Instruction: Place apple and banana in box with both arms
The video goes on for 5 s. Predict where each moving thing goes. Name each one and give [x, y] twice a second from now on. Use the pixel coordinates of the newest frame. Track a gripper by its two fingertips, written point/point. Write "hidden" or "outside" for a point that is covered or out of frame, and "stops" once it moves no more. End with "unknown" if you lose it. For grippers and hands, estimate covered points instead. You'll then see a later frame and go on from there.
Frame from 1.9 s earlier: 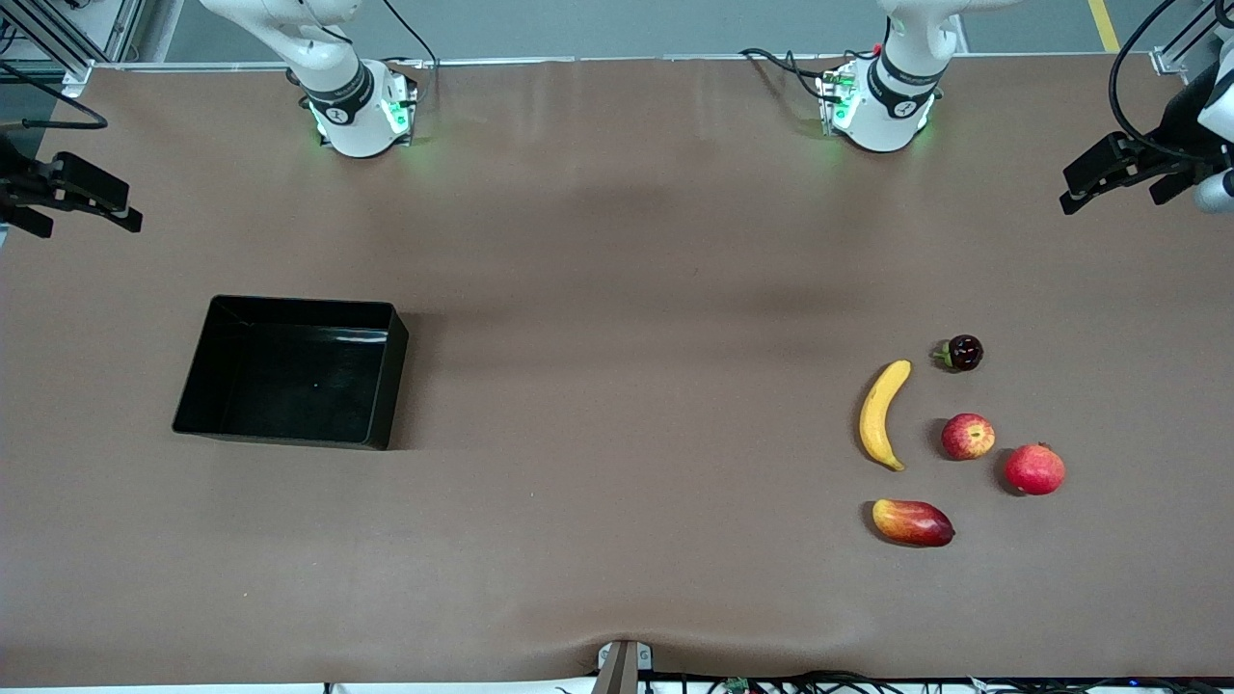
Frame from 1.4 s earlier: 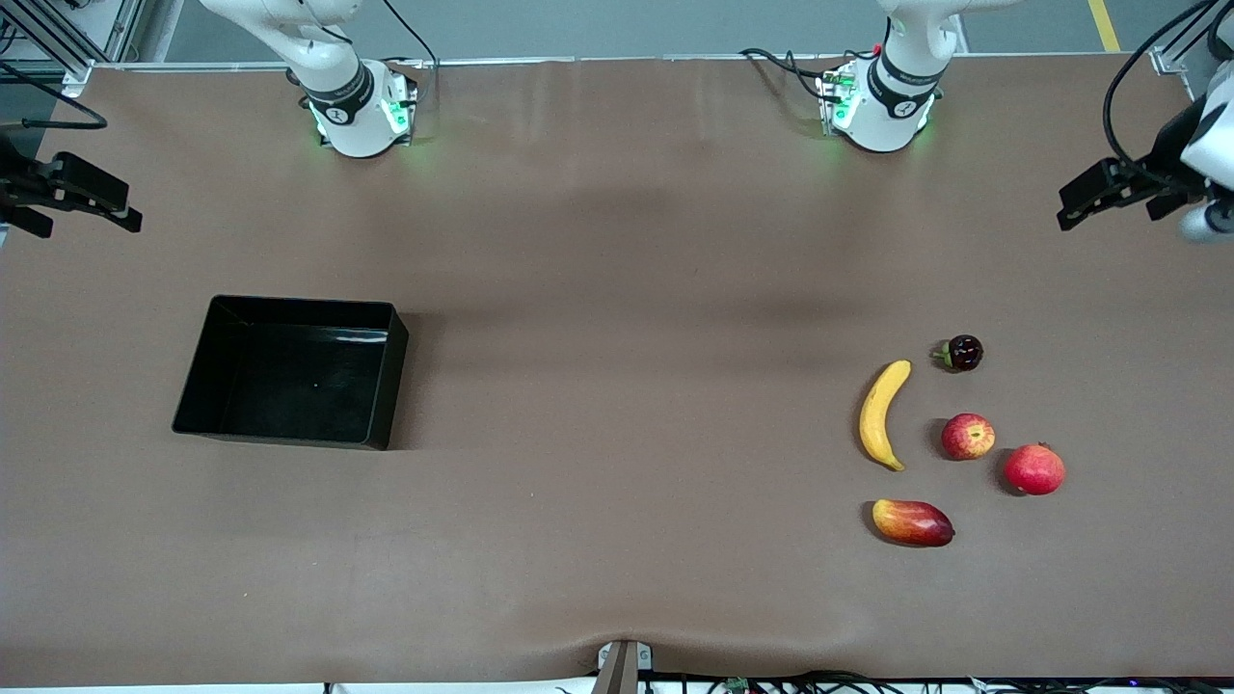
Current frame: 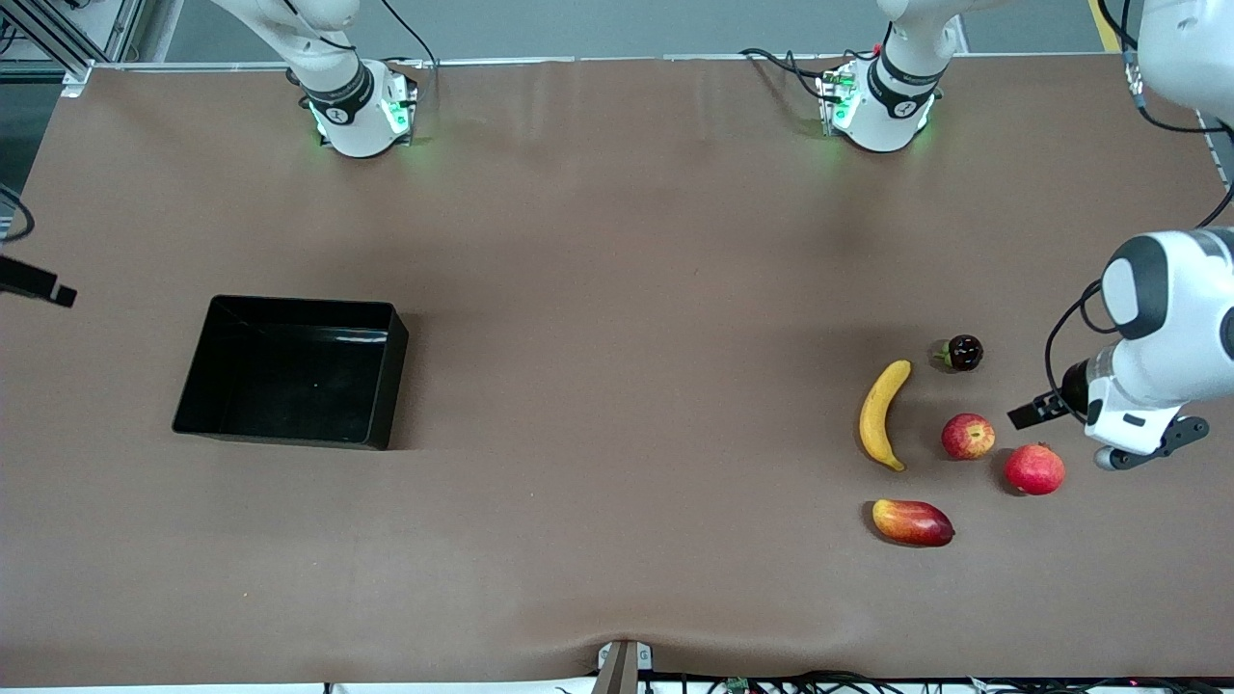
black box: [291, 370] [291, 370] [291, 370] [293, 367] [299, 361] [366, 350] [496, 337] [628, 320] [667, 312] stops
red-yellow apple: [968, 436] [968, 436] [968, 436] [968, 436] [968, 436] [968, 436] [963, 420] [939, 396] [891, 365] [802, 323] hidden
robot's left gripper: [1015, 419]/[1067, 395] [999, 451]/[1043, 424] [969, 455]/[1013, 430] [954, 456]/[998, 432] [944, 452]/[983, 430] [946, 453]/[978, 436] [951, 442]/[988, 425] [921, 414]/[957, 394] [869, 383]/[907, 367] [781, 339]/[817, 320] [697, 308]/[730, 289]
robot's right gripper: [1, 289]/[71, 298] [87, 362]/[146, 370] [154, 376]/[198, 380] [190, 368]/[196, 368] [197, 361]/[200, 361] [259, 361]/[261, 361] [404, 352]/[406, 351] [538, 318]/[540, 318] [561, 329]/[577, 327] [424, 336]/[482, 334] [228, 318]/[305, 316]

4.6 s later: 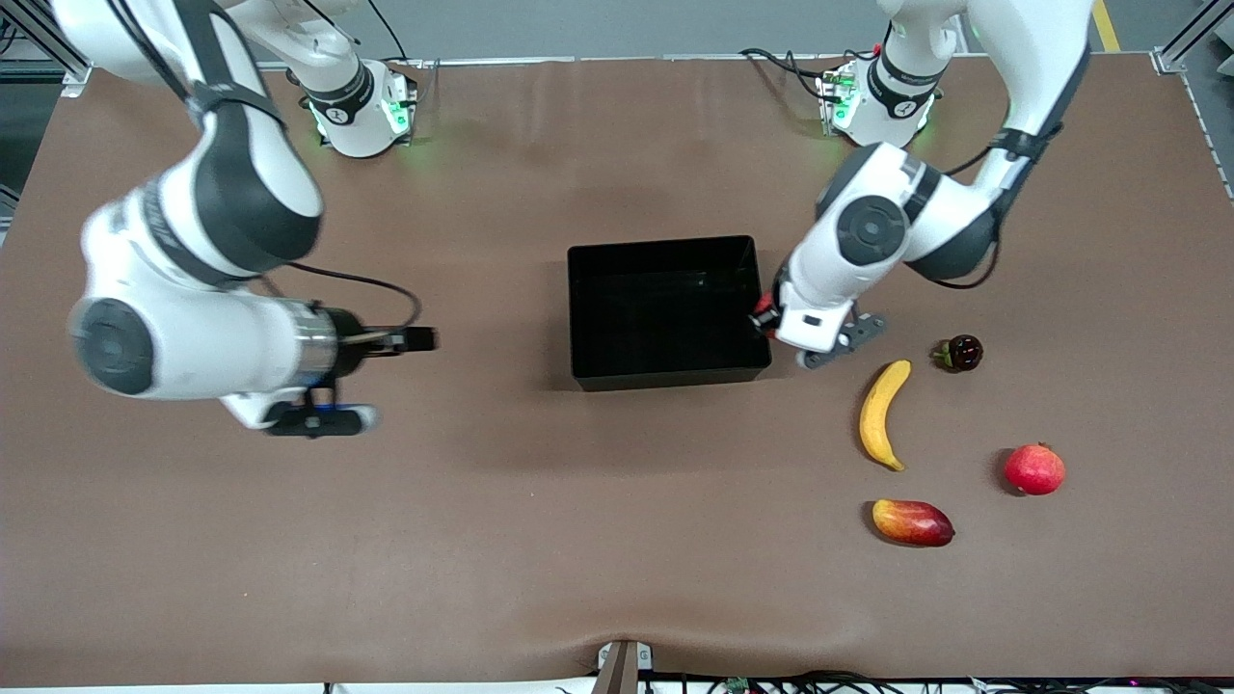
red-yellow apple: [777, 312] hidden hidden hidden hidden hidden hidden hidden [708, 305] stops
robot's left gripper: [760, 330]/[795, 311] [691, 307]/[723, 288] [695, 317]/[726, 298] [695, 316]/[724, 297] [687, 326]/[726, 300] [677, 332]/[717, 305] [680, 336]/[720, 304] [730, 358]/[778, 324] [837, 383]/[888, 371] [870, 399]/[915, 403] [868, 401]/[900, 407]
robot's right gripper: [375, 342]/[435, 339] [172, 292]/[252, 294] [37, 239]/[119, 246] [74, 234]/[160, 229] [50, 230]/[138, 228] [26, 227]/[112, 226] outside/[82, 217] outside/[80, 217] outside/[69, 217] stops

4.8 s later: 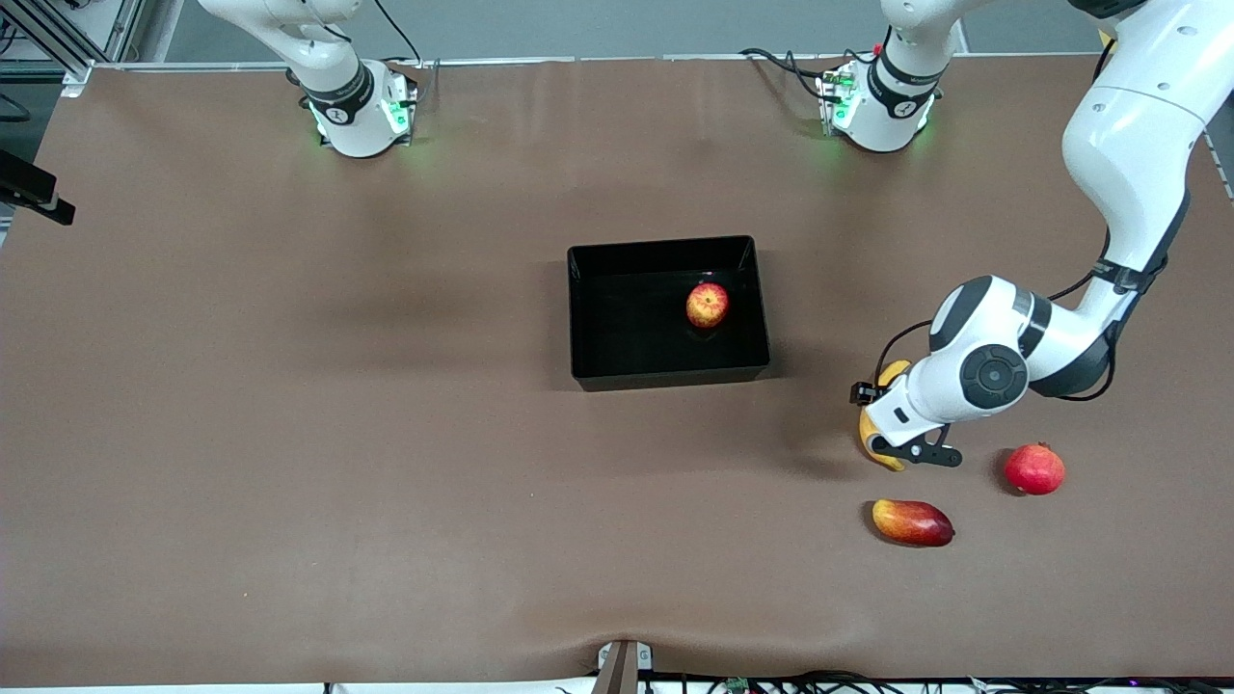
yellow banana: [881, 414] [882, 409] [883, 404] [828, 369] [736, 340] [678, 327] [660, 325] [642, 322] stops
robot's left gripper: [862, 401]/[903, 408] [871, 401]/[892, 406] [867, 395]/[888, 400] [811, 360]/[834, 363] [706, 324]/[729, 324] [638, 316]/[659, 314] [618, 308]/[638, 305] [609, 317]/[628, 315] [613, 320]/[631, 318] [606, 338]/[652, 330] [731, 359]/[795, 341]
robot's right gripper: outside/[69, 217] outside/[69, 217] outside/[71, 217] outside/[71, 217] outside/[67, 217] outside/[66, 217] outside/[72, 225] outside/[79, 234] stops

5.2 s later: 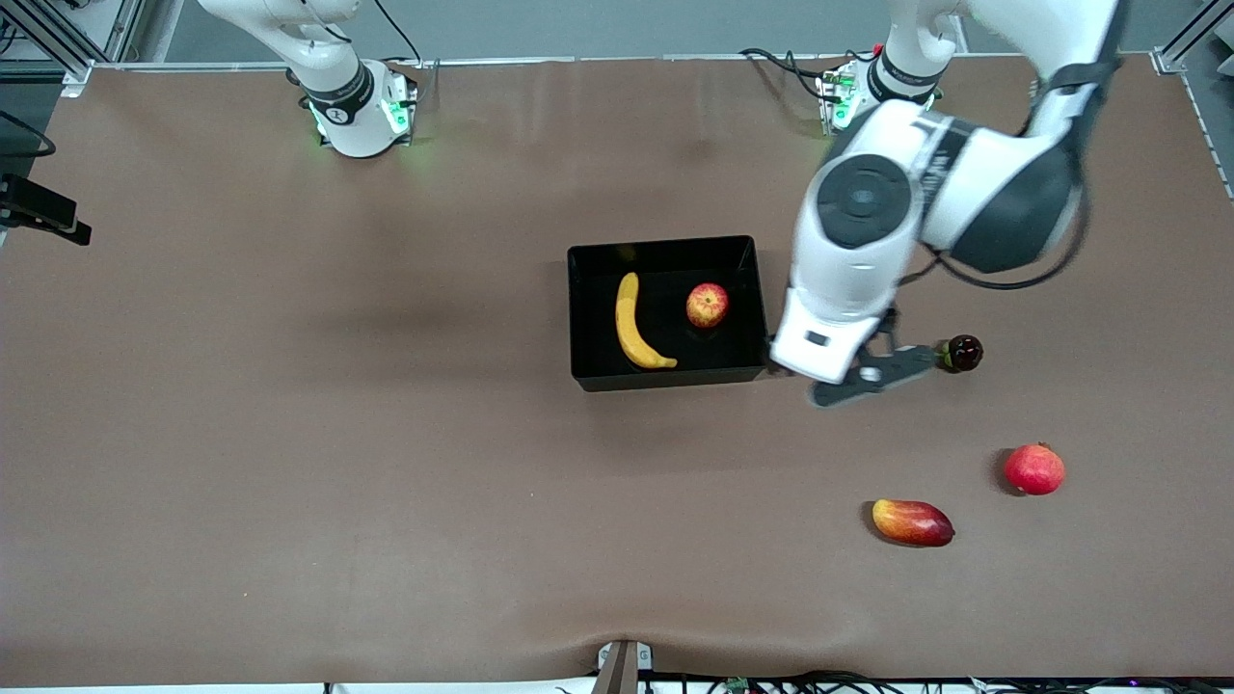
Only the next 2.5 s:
robot's left gripper: [793, 369]/[859, 345] [899, 358]/[970, 328] [1013, 330]/[1094, 305] [1107, 270]/[1193, 252] [1095, 222]/[1179, 206] [1074, 217]/[1156, 207]

